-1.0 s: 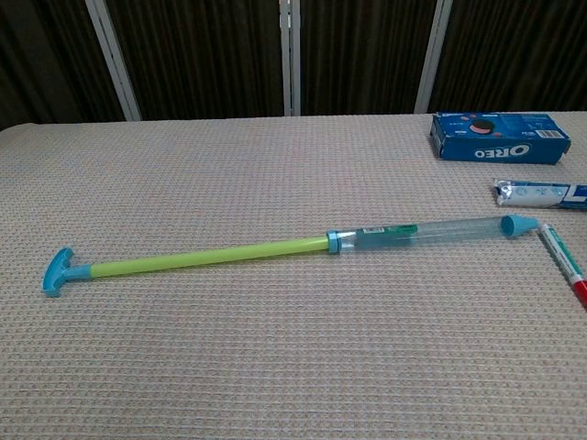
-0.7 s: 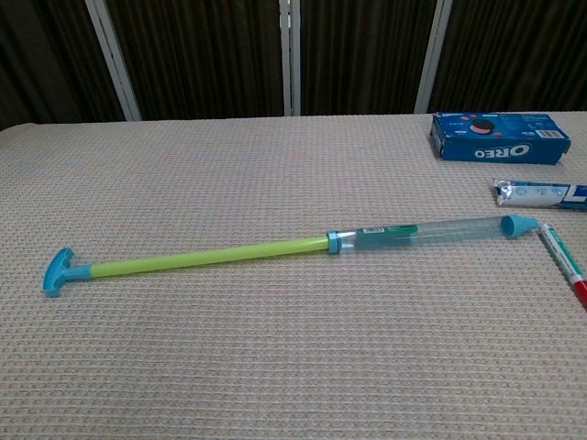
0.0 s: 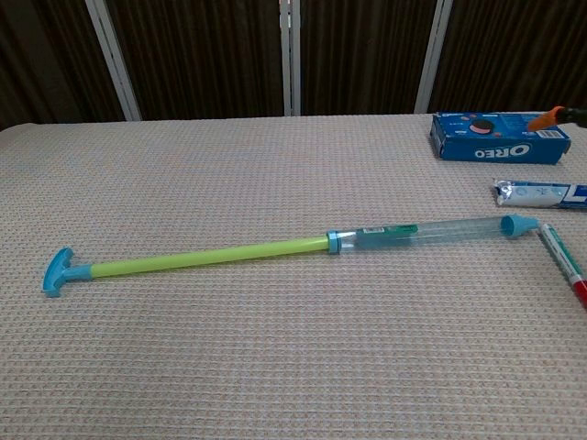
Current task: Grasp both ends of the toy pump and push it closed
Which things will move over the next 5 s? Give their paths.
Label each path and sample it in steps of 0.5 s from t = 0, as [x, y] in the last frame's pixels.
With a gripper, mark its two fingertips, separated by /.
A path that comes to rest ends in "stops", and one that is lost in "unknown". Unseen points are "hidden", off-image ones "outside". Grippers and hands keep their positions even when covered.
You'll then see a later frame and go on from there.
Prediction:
left gripper: outside outside outside outside [66, 198]/[32, 252] [84, 246]/[63, 275] [79, 263]/[63, 285] [79, 265]/[71, 282] [92, 249]/[84, 265] [136, 240]/[129, 256] [172, 238]/[166, 254]
right gripper: [528, 128]/[585, 188] [448, 206]/[479, 247] [434, 222]/[451, 248] [441, 226]/[449, 243] [444, 226]/[451, 242] [441, 229]/[449, 245] [439, 230]/[446, 246] [436, 228]/[445, 245] [425, 223]/[434, 240] [392, 223]/[401, 242] [365, 228]/[374, 250]

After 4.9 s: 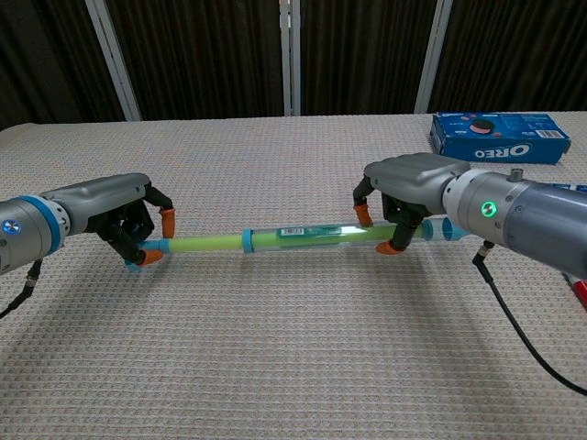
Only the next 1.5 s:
green and blue toy pump: [297, 238] [305, 242] [307, 242] [304, 250]
left gripper: [169, 238]/[162, 254] [186, 238]/[180, 254] [180, 219]/[171, 248] [139, 141]/[117, 225]
right gripper: [368, 226]/[376, 248] [356, 232]/[365, 256] [356, 209]/[376, 246] [387, 130]/[436, 220]

